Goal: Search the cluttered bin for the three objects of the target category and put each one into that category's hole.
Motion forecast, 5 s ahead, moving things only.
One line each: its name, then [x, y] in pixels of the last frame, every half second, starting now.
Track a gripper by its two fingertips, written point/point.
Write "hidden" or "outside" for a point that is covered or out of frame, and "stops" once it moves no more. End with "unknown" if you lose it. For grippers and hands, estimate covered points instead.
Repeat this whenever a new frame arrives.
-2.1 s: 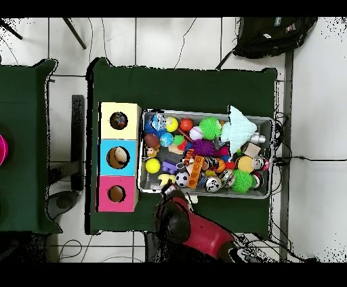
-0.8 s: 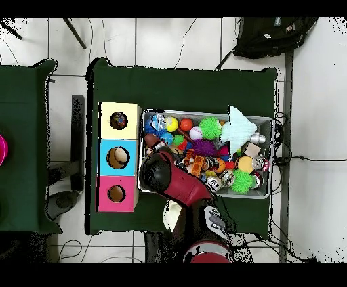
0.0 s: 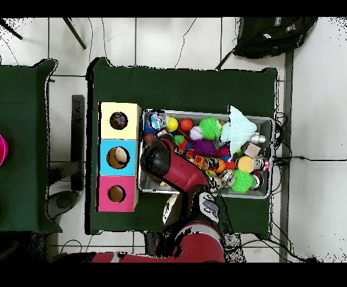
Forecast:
gripper: [170, 131]/[176, 139] [166, 123]/[172, 131] [168, 122]/[173, 130] [169, 122]/[175, 130] [168, 122]/[173, 130] [167, 123]/[173, 131] [167, 123]/[173, 131] [168, 123]/[174, 132] [168, 124]/[174, 132] stops

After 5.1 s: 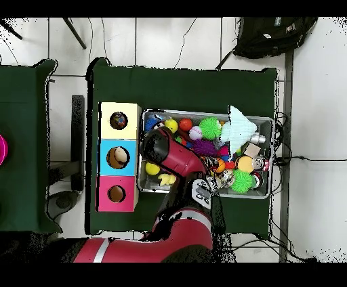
yellow ball: [171, 126] [171, 127] [175, 136] [177, 139] stops
clear plastic toy: [159, 119] [163, 117] [172, 119] [169, 118] stops
long orange building block: [196, 172] [196, 172] [196, 172] [196, 172] [196, 172] [196, 172] [196, 172] [196, 171] [200, 168] [205, 162] [214, 157]
striped toy tiger: hidden hidden [189, 158] [189, 158] [189, 158] [189, 158] [189, 158] [189, 158] [193, 155] [196, 153] [198, 153]
gripper: [167, 126]/[173, 134] [167, 128]/[173, 136] [170, 142]/[175, 150] [170, 149]/[176, 156] [169, 151]/[175, 158] [169, 157]/[175, 164] [171, 158]/[178, 166] [183, 162]/[190, 169] [192, 162]/[199, 168] [197, 160]/[205, 167] [205, 162]/[213, 168]

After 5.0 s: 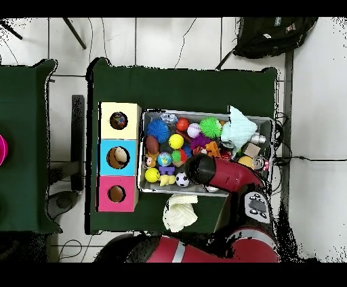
long orange building block: [214, 157] [216, 153] [215, 152] [209, 160] [204, 166] stops
striped toy tiger: [198, 153] [195, 149] [189, 143] [186, 140] stops
gripper: [205, 162]/[213, 168] [213, 159]/[222, 165] [228, 149]/[237, 156] [241, 141]/[250, 149] [243, 137]/[252, 144] [242, 132]/[251, 138] [241, 124]/[249, 130] [234, 125]/[243, 131] [232, 126]/[241, 132] [232, 129]/[240, 134] [231, 129]/[240, 135]

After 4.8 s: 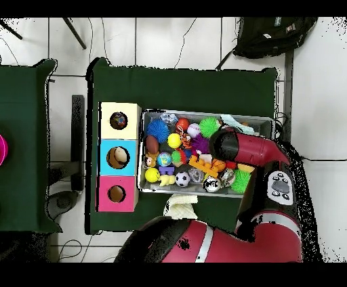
light blue cloth: [235, 132] [234, 132] [234, 132] [234, 132] [233, 132] [232, 131] [229, 131] [224, 130] [222, 129] [221, 129] [219, 129]
yellow ball: [174, 141] [174, 141] [174, 141] [174, 141] [174, 141] [174, 141] [173, 142] [170, 143] [168, 145] stops
clear plastic toy: [169, 118] [169, 118] [169, 118] [169, 118] [169, 118] [168, 118] [167, 118] [162, 118] [160, 117] stops
green spiky ball: [209, 128] [209, 128] [209, 128] [209, 128] [209, 128] [209, 128] [206, 127] [201, 126] [198, 126] [198, 126] [195, 126]
striped toy tiger: [186, 140] [186, 140] [186, 140] [186, 140] [186, 140] [186, 141] [184, 143] [182, 146] [180, 147] stops
gripper: [232, 129]/[241, 135] [230, 129]/[238, 134] [230, 126]/[238, 132] [230, 126]/[238, 132] [230, 126]/[238, 132] [229, 125]/[237, 132] [225, 125]/[232, 132] [220, 125]/[226, 132] [217, 124]/[223, 132] stops

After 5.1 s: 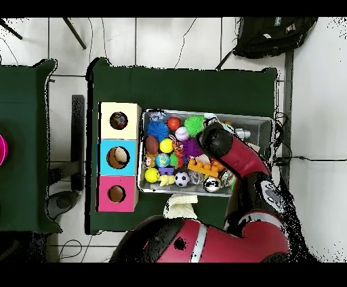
light blue cloth: [218, 128] [209, 126] stops
gripper: [213, 123]/[218, 131] [198, 121]/[204, 129] [192, 125]/[198, 134] [195, 131]/[201, 140] [197, 132]/[203, 141] [197, 136]/[203, 145] [197, 136]/[203, 144] [202, 128]/[208, 137] [214, 122]/[220, 131] [219, 118]/[225, 127] [220, 124]/[226, 133]

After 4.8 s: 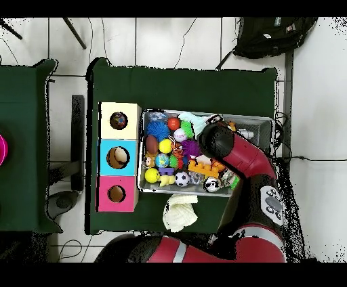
gripper: [220, 121]/[226, 130] [221, 129]/[227, 137] [227, 136]/[234, 144] [240, 146]/[247, 154] [246, 162]/[253, 170] [242, 172]/[248, 181] [239, 178]/[246, 186] [241, 177]/[248, 185] [242, 175]/[248, 182] [244, 172]/[251, 179] [251, 174]/[251, 174]

